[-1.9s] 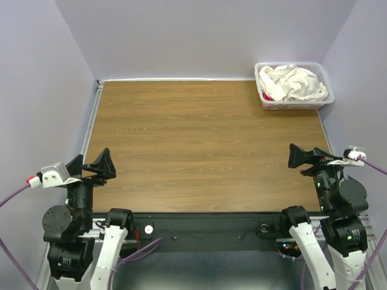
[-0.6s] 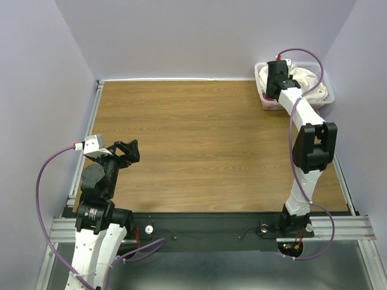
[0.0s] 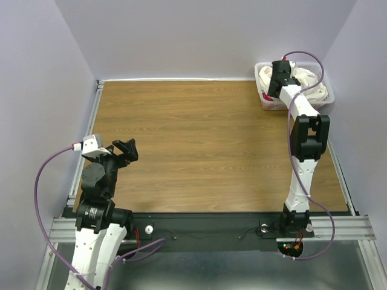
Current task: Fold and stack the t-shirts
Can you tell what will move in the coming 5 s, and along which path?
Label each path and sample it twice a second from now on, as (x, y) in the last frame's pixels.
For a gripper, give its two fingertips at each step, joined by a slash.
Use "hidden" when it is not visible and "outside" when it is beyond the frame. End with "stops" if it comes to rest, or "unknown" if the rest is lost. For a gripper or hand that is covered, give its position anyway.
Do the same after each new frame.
white t-shirt: (293, 84) (293, 83) (286, 76) (219, 104) (177, 151) (170, 161) (171, 161) (177, 157) (194, 153) (197, 152) (197, 148)
robot's left gripper: (113, 145)/(133, 139) (112, 145)/(132, 138) (112, 145)/(131, 138) (110, 145)/(130, 138) (108, 146)/(128, 138) (116, 145)/(135, 138) (133, 140)/(146, 135) (133, 145)/(143, 136) (133, 143)/(140, 131) (133, 151)/(144, 141) (138, 165)/(146, 157)
robot's right gripper: (277, 94)/(286, 96) (279, 93)/(279, 93) (279, 57)/(279, 57) (181, 47)/(181, 47) (156, 143)/(167, 137) (191, 159)/(196, 157) (194, 168)/(198, 167) (226, 160)/(230, 161) (257, 146)/(262, 149) (244, 160)/(249, 162) (245, 156)/(251, 158)

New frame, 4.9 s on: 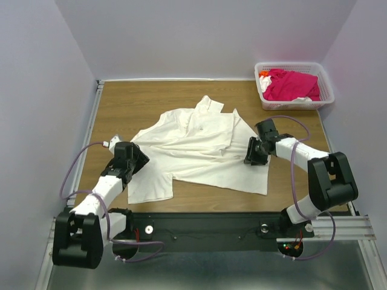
white t-shirt: (197, 152) (197, 137) (197, 135) (197, 135) (197, 135) (197, 135) (197, 135) (197, 135) (197, 135) (191, 110) (184, 78)
robot's left gripper: (137, 165)/(146, 157) (138, 150)/(148, 141) (131, 156)/(142, 146) (136, 178)/(146, 169) (133, 180)/(144, 172) (142, 173)/(142, 173) (142, 173)/(142, 173) (143, 172)/(143, 172) (144, 170)/(144, 170) (131, 147)/(131, 147) (84, 48)/(84, 48)
robot's right gripper: (245, 161)/(252, 163) (246, 134)/(252, 136) (252, 138)/(267, 143) (256, 150)/(271, 156) (258, 151)/(273, 157) (261, 154)/(275, 160) (265, 157)/(276, 162) (263, 158)/(273, 162) (262, 157)/(262, 158) (264, 146)/(264, 146) (286, 45)/(286, 45)

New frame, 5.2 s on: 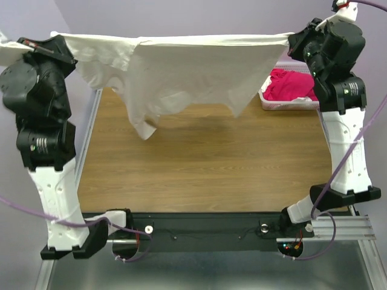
white t-shirt: (171, 75) (169, 103) (173, 106) (171, 65) (175, 73) (180, 93) (185, 114) (175, 104) (156, 110) (180, 135) (189, 147)
robot's left gripper: (58, 35)/(58, 35) (32, 40)/(32, 40) (76, 19)/(76, 19) (84, 2)/(84, 2) (101, 86)/(101, 86) (126, 152)/(126, 152) (118, 131)/(118, 131) (87, 51)/(87, 51) (10, 60)/(10, 60) (62, 47)/(62, 47) (129, 94)/(129, 94)
robot's right gripper: (295, 34)/(295, 34) (308, 35)/(308, 35) (279, 37)/(279, 37) (276, 20)/(276, 20) (271, 83)/(271, 83) (269, 141)/(269, 141) (273, 124)/(273, 124) (293, 56)/(293, 56) (325, 58)/(325, 58) (306, 62)/(306, 62) (262, 101)/(262, 101)

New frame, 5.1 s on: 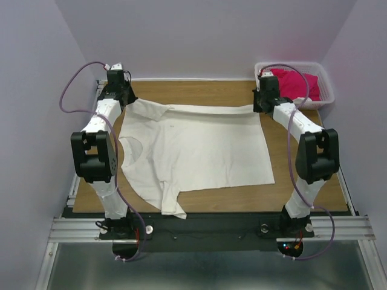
white t-shirt: (190, 149) (190, 148) (191, 147) (193, 145) (193, 145) (194, 143) (194, 141) (194, 141) (195, 140) stops
robot's left gripper: (132, 98)/(132, 98) (137, 93)/(137, 93) (129, 76)/(142, 70) (127, 106)/(140, 98) (141, 164)/(147, 161) (135, 161)/(139, 158) (127, 154)/(139, 149) (147, 177)/(153, 175) (145, 176)/(150, 174) (136, 173)/(141, 172) (133, 161)/(138, 160)
robot's right gripper: (259, 106)/(259, 106) (258, 99)/(258, 99) (258, 81)/(267, 81) (254, 95)/(262, 96) (253, 148)/(255, 149) (262, 155)/(265, 157) (268, 153)/(271, 156) (251, 150)/(255, 153) (252, 155)/(256, 157) (261, 159)/(265, 161) (268, 157)/(271, 160)

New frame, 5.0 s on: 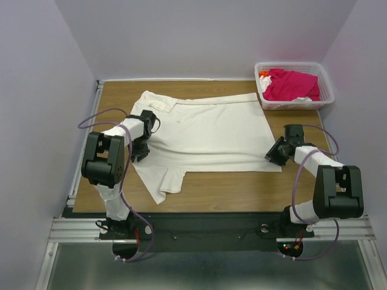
white t-shirt: (197, 139) (197, 139) (197, 139) (197, 140) (196, 141) (196, 141) (196, 141) (195, 145) (195, 146) (195, 146) (194, 148)
robot's left gripper: (133, 161)/(138, 160) (126, 160)/(140, 157) (118, 140)/(135, 132) (113, 144)/(130, 136) (113, 142)/(130, 135) (113, 142)/(130, 134) (114, 142)/(131, 135) (114, 141)/(131, 134) (142, 137)/(158, 132) (152, 155)/(166, 150) (144, 164)/(156, 157)
robot's right gripper: (268, 157)/(271, 160) (264, 156)/(269, 158) (198, 166)/(199, 165) (178, 186)/(179, 185) (185, 191)/(186, 190) (165, 183)/(166, 182) (164, 196)/(165, 195) (167, 213)/(168, 212) (210, 142)/(219, 139) (232, 154)/(242, 154) (232, 169)/(242, 171)

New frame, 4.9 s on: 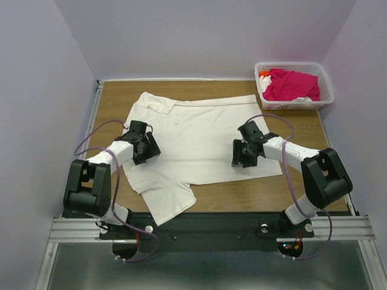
white t-shirt: (194, 147) (193, 153) (193, 155) (195, 159) stops
robot's left gripper: (145, 161)/(158, 155) (138, 160)/(152, 153) (144, 141)/(155, 137) (143, 158)/(155, 152) (129, 119)/(140, 112) (131, 119)/(139, 114) (131, 121)/(139, 117) (135, 120)/(135, 120) (135, 120)/(135, 120) (135, 113)/(135, 113) (136, 111)/(136, 111)
robot's right gripper: (232, 166)/(242, 167) (233, 157)/(243, 159) (230, 138)/(239, 139) (237, 157)/(246, 158) (240, 127)/(249, 129) (239, 130)/(248, 132) (238, 131)/(247, 133) (238, 132)/(247, 134) (241, 123)/(250, 125) (248, 116)/(256, 120) (246, 113)/(253, 118)

